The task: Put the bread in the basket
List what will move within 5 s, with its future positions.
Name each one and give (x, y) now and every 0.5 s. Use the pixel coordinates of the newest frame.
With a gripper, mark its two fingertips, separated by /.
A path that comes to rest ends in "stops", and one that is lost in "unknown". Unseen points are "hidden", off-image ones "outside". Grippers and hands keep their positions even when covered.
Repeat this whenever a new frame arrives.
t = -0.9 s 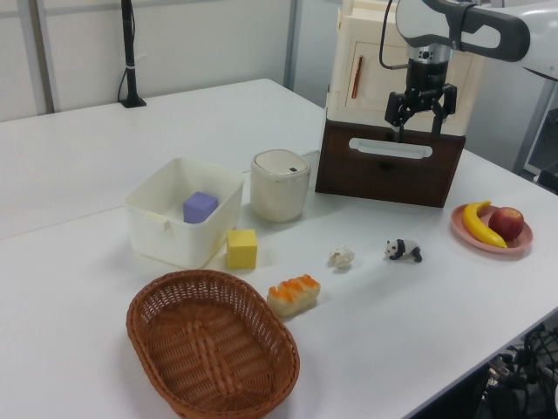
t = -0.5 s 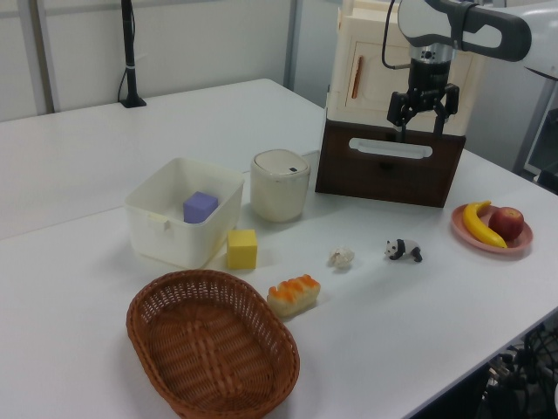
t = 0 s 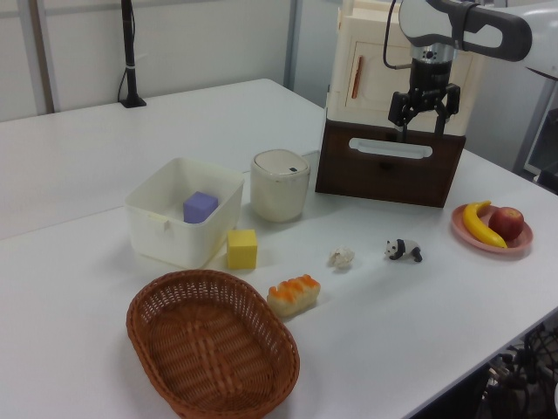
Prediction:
gripper: (437, 135)/(403, 142) (437, 135)/(402, 142) (435, 136)/(401, 142) (429, 141)/(394, 146) (413, 159)/(379, 162) (395, 167)/(355, 161) (373, 209)/(332, 202) (350, 251)/(310, 241) (319, 268)/(280, 255) (299, 292)/(260, 280) (296, 301)/(268, 295)

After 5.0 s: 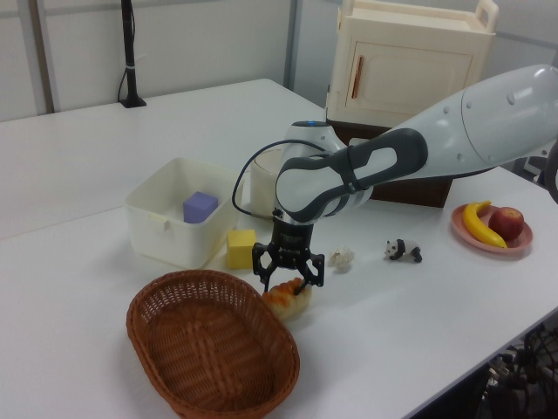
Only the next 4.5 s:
orange-topped bread roll: (287, 300) (298, 297) (299, 297) (299, 297) (299, 297) (297, 289) (273, 247) (225, 275) (180, 307) (180, 307)
gripper: (297, 300)/(267, 294) (290, 288)/(287, 288) (306, 240)/(294, 238) (326, 266)/(283, 261) (322, 294)/(281, 291) (309, 291)/(288, 290) (281, 251)/(266, 249) (255, 275)/(215, 271) (254, 269)/(206, 263) (314, 217)/(272, 217)

